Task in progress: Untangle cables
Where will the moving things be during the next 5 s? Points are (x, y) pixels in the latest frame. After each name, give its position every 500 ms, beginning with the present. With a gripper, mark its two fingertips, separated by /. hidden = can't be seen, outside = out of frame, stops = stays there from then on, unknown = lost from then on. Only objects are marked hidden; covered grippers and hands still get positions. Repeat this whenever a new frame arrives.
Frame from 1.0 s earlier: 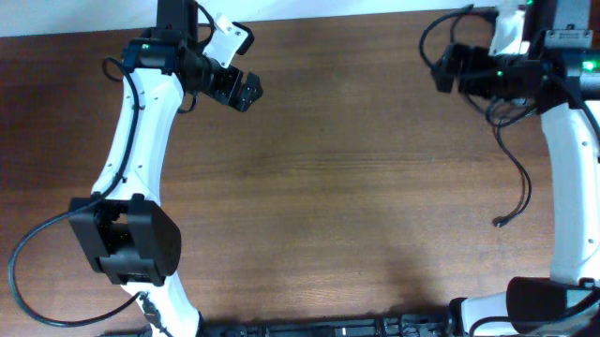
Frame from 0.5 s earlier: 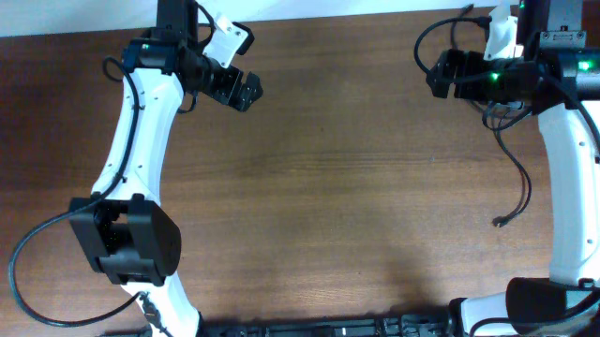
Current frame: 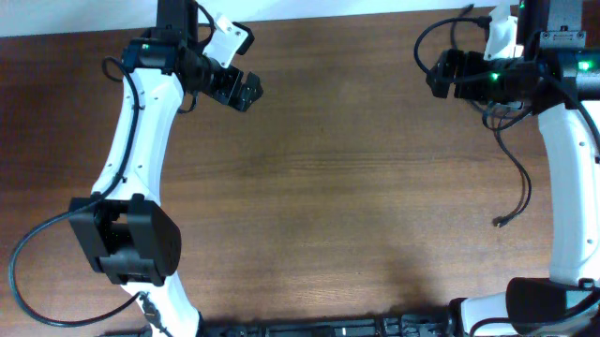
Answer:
robot's left gripper: (225, 73)/(262, 93) (225, 56)/(262, 77) outside/(268, 22) (188, 105)/(244, 125) (170, 171)/(226, 180) (162, 194)/(214, 197) (158, 198)/(210, 198) stops
robot's right gripper: (428, 79)/(477, 87) (428, 79)/(477, 87) (428, 79)/(477, 88) (428, 79)/(476, 88) (427, 79)/(476, 88) (427, 79)/(476, 88) (427, 79)/(476, 88) (427, 79)/(476, 88) (427, 79)/(476, 88) (427, 79)/(476, 88) (407, 44)/(459, 44)

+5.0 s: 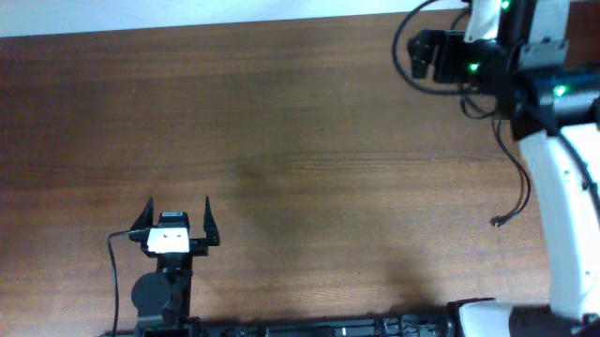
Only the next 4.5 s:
robot's right gripper: (407, 44)/(459, 44) (383, 77)/(431, 69) (405, 137)/(453, 128) (424, 165)/(473, 162) (439, 180)/(487, 183) stops

